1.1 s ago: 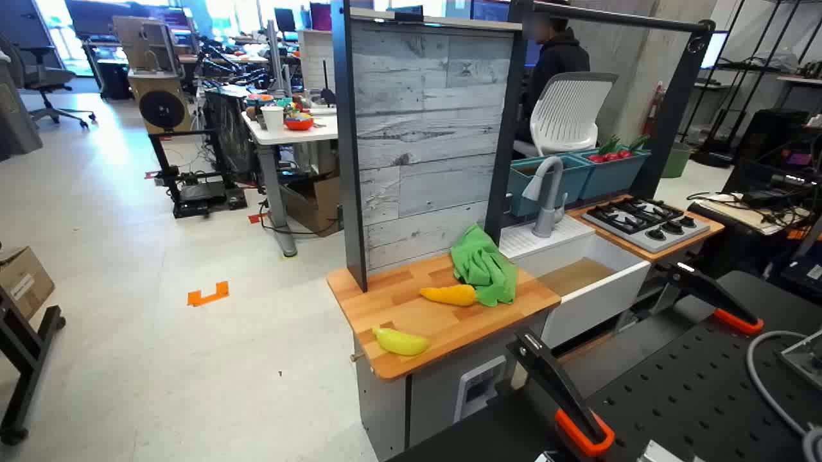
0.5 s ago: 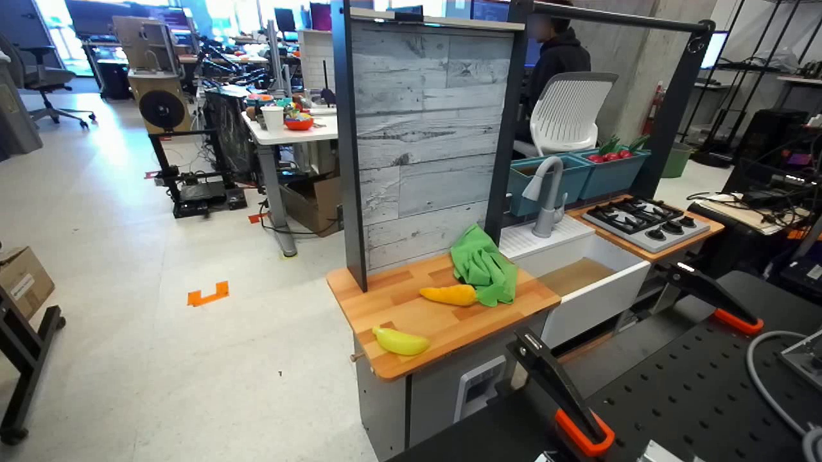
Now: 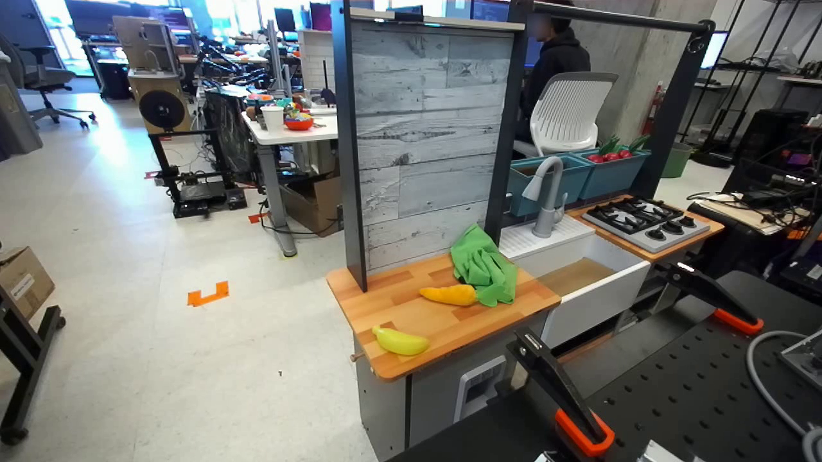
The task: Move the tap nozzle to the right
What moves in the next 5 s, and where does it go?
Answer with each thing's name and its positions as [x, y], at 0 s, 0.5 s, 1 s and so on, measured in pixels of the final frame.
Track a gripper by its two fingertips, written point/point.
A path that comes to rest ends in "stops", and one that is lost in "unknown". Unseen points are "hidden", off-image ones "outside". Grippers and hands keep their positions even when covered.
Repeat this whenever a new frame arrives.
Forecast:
gripper: outside outside outside outside [702, 3]/outside [656, 40]/[590, 17] [595, 78]/[540, 62] [590, 121]/[544, 107] [597, 141]/[556, 128] [579, 161]/[541, 148] [568, 183]/[536, 173]

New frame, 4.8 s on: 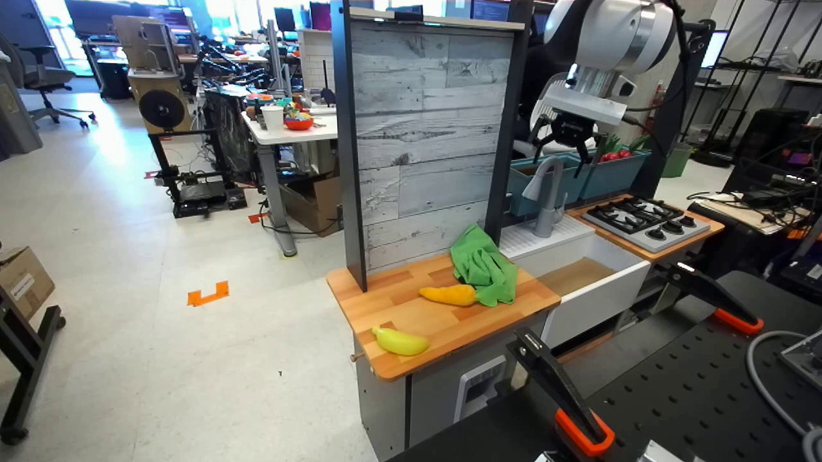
gripper: [574, 177]/[536, 165] [555, 182]/[536, 176] [546, 179]/[536, 176] [548, 179]/[539, 176] [556, 180]/[546, 178] [560, 181]/[550, 178] [561, 181]/[551, 178] [562, 181]/[551, 178] [584, 186]/[552, 178] [592, 186]/[552, 178] [591, 187]/[552, 178]

